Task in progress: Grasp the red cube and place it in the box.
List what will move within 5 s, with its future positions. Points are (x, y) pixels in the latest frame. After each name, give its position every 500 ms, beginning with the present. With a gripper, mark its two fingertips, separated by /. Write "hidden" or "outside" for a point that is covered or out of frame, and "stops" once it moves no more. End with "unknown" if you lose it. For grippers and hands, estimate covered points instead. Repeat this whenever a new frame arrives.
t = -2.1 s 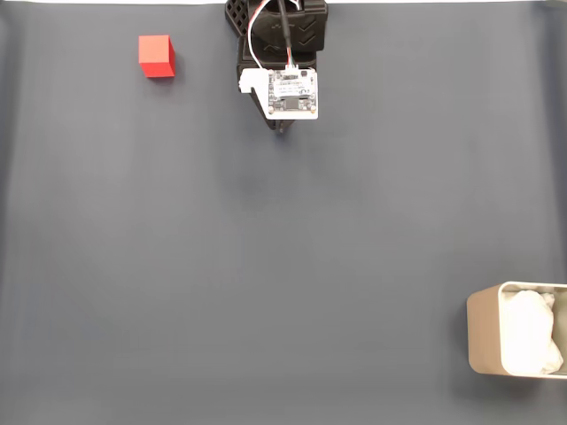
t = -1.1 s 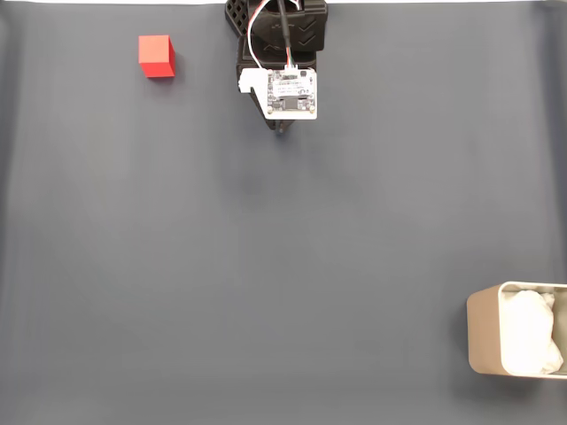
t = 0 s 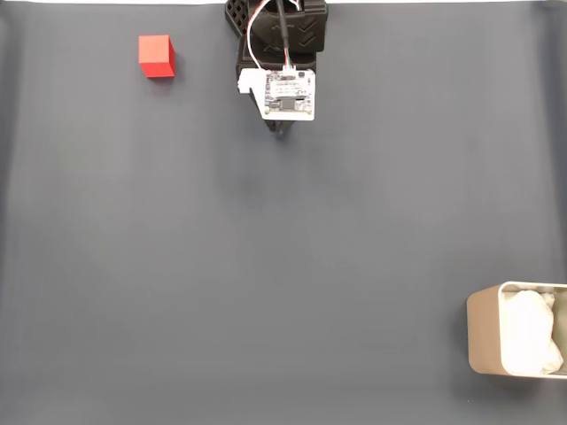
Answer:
black gripper: (273, 130)/(280, 135) (278, 146)/(290, 146) (264, 136)/(276, 138) (241, 123)/(254, 127) (166, 87)/(176, 94) (119, 33)/(126, 40) (90, 0)/(96, 7) outside outside (133, 0)/(140, 7) (145, 0)/(148, 34)

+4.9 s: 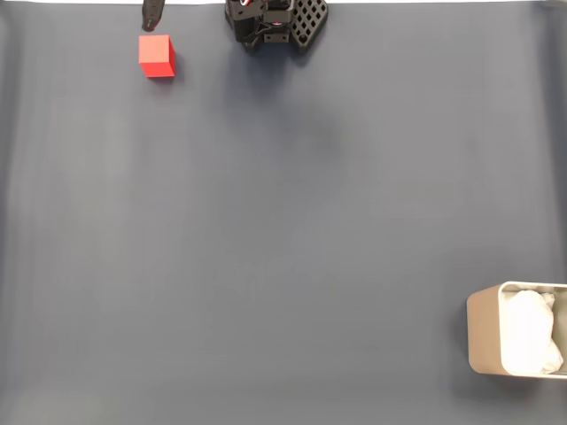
black gripper: (144, 0)/(148, 29) (149, 0)/(148, 51) (151, 9)/(145, 66) (152, 24)/(144, 76) (153, 35)/(144, 85) (159, 41)/(152, 89) (162, 43)/(155, 92) (163, 44)/(156, 93) (162, 44)/(154, 85) (160, 43)/(153, 72) (159, 42)/(152, 71)

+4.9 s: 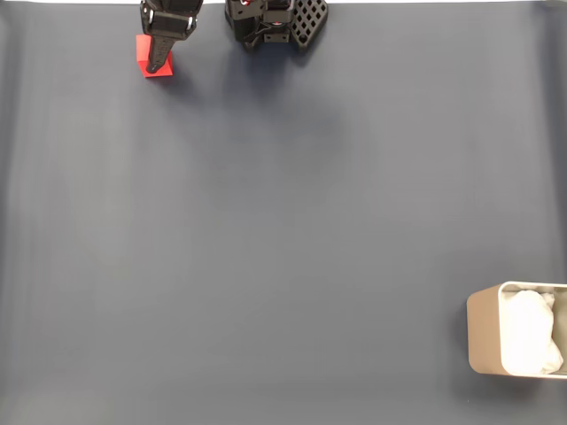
red cube: (154, 56) (154, 56) (134, 62) (116, 88) (132, 135) (187, 188) (263, 222) (344, 251) (404, 270) (459, 286) (506, 301)
black gripper: (159, 42)/(152, 71) (159, 42)/(152, 71) (133, 47)/(134, 79) (109, 70)/(122, 105) (119, 119)/(146, 149) (169, 178)/(210, 196) (241, 217)/(288, 225) (321, 251)/(370, 248) (382, 273)/(430, 261) (440, 292)/(483, 273) (490, 309)/(529, 283)

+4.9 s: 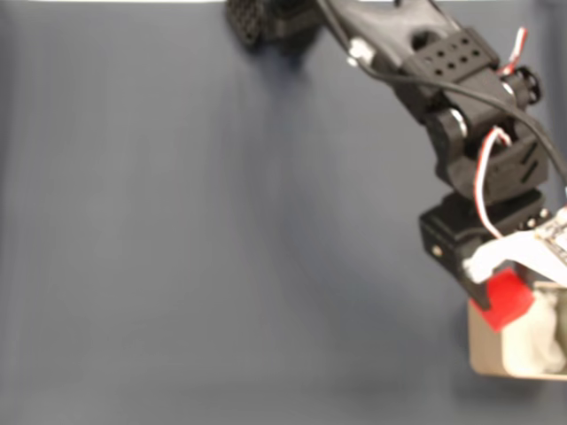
red cube: (502, 299) (520, 307) (539, 314) (548, 317) (551, 321) (546, 325) (539, 326) (531, 326) (523, 327) stops
black gripper: (485, 307)/(525, 282) (506, 315)/(544, 288) (527, 323)/(562, 294) (536, 327)/(565, 298) (539, 331)/(565, 301) (535, 336)/(565, 305) (535, 337)/(565, 304) (538, 338)/(565, 302) (540, 339)/(565, 299) (452, 295)/(474, 268) (342, 239)/(358, 229)

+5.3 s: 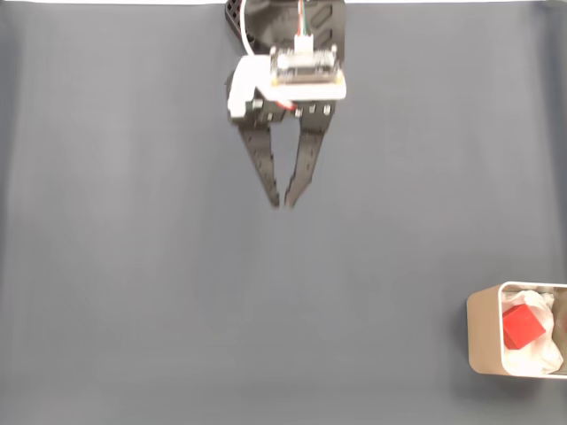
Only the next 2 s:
black gripper: (276, 205)/(289, 206) (268, 166)/(277, 168) (270, 127)/(277, 131) stops

